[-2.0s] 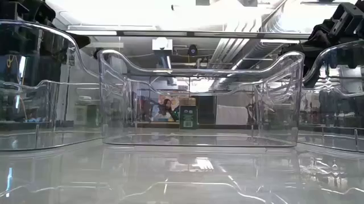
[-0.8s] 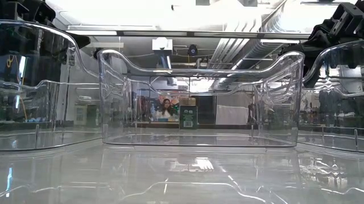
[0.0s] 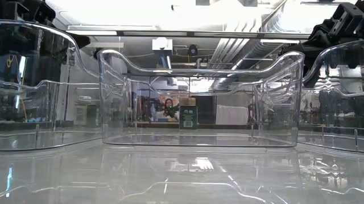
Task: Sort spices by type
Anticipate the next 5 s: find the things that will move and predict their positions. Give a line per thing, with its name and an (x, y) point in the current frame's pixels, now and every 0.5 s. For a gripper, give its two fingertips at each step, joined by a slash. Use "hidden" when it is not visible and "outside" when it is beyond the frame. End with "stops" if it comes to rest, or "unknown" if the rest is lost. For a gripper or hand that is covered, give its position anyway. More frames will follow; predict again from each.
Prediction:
robot's right gripper: (283, 53)/(283, 53) (283, 53)/(283, 53) (283, 53)/(283, 53) (283, 53)/(283, 53) (283, 53)/(283, 53) (279, 49)/(279, 49) (286, 7)/(286, 7) (272, 78)/(272, 78) (279, 96)/(279, 96) (279, 107)/(279, 107) (273, 108)/(273, 108)

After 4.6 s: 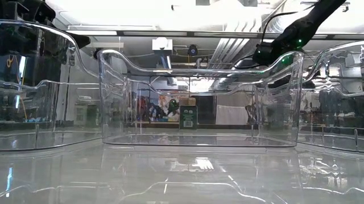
dark green spice tin: (271, 117) (271, 117) (271, 117) (271, 117) (271, 117) (273, 115) (277, 110) (296, 82) (323, 59) (331, 102) (325, 108)
robot's right gripper: (277, 107)/(277, 107) (271, 109)/(271, 109) (262, 107)/(262, 107) (258, 74)/(258, 74) (262, 100)/(260, 100) (273, 113)/(264, 110) (267, 110)/(265, 109) (287, 64)/(290, 68) (318, 58)/(326, 62) (325, 102)/(335, 99) (317, 99)/(331, 97)

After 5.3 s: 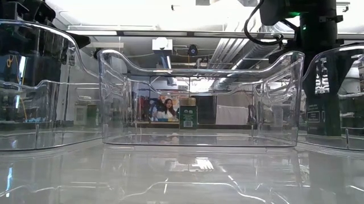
dark green spice tin: (323, 114) (323, 114) (328, 114) (331, 115) stops
robot's right gripper: (312, 99)/(331, 96) (292, 67)/(309, 70) (298, 96)/(299, 96) (302, 102)/(302, 102) (288, 57)/(288, 57) outside outside outside outside outside (321, 27)/(331, 34)

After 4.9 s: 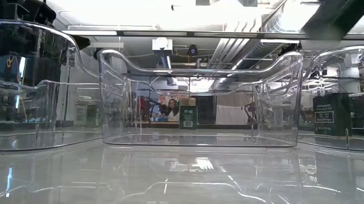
dark green spice tin: (330, 24) (305, 80) (308, 114) (306, 114) (306, 114) (306, 114) (312, 114) stops
robot's left gripper: (89, 42)/(89, 42) (89, 42)/(89, 42) (89, 42)/(89, 42) (89, 42)/(89, 42) (89, 42)/(89, 42) (89, 42)/(89, 42) (89, 42)/(89, 42) (89, 42)/(89, 42) (89, 42)/(89, 42) outside outside
robot's right gripper: outside/(350, 8) (297, 70)/(306, 72) (297, 98)/(311, 96) (273, 73)/(286, 76) (279, 97)/(279, 97) (283, 100)/(283, 100) (297, 106)/(297, 106) (280, 87)/(280, 87) (286, 30)/(286, 30) (245, 20)/(245, 20) (224, 30)/(224, 31)

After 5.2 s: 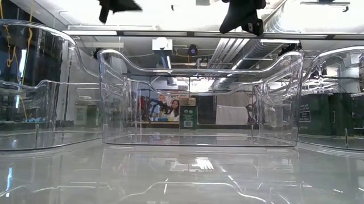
dark green spice tin: (96, 116) (96, 116) (96, 116) (97, 116) (101, 116) (109, 115) (111, 115) (121, 115) (159, 116) (188, 116) (210, 117)
robot's left gripper: (143, 12)/(143, 12) (87, 79)/(95, 79) (87, 99)/(103, 97) (83, 103)/(99, 102) (93, 103)/(106, 102) (98, 101)/(98, 101) (102, 100)/(102, 100) (112, 109)/(112, 109) (152, 102)/(152, 102) (220, 102)/(220, 102) (216, 76)/(216, 76)
robot's right gripper: (223, 32)/(223, 33) (228, 42)/(228, 42) (228, 46)/(228, 46) (227, 46)/(227, 46) (227, 46)/(227, 46) (227, 47)/(227, 47) (227, 47)/(227, 47) (227, 46)/(227, 47) (235, 35)/(235, 35) (238, 31)/(238, 31) (242, 28)/(243, 28)

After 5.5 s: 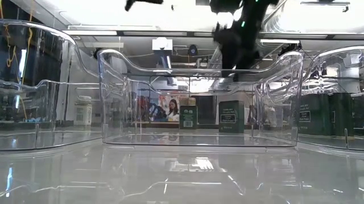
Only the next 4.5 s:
dark green spice tin: (231, 117) (231, 117) (231, 117) (232, 117) (238, 104) (260, 63) (286, 98) (296, 114) stops
robot's left gripper: (164, 5)/(164, 5) (134, 3)/(134, 3) (137, 4)/(137, 4) (136, 4)/(136, 4) (136, 5)/(136, 5) (136, 7)/(136, 7) (142, 18)/(142, 18) stops
robot's right gripper: (224, 80)/(234, 83) (223, 101)/(234, 103) (221, 100)/(233, 102) (224, 111)/(236, 111) (234, 108)/(238, 108) (270, 37)/(276, 42) (292, 74)/(301, 75) (284, 104)/(295, 103) (286, 104)/(301, 103) (279, 76)/(291, 76)

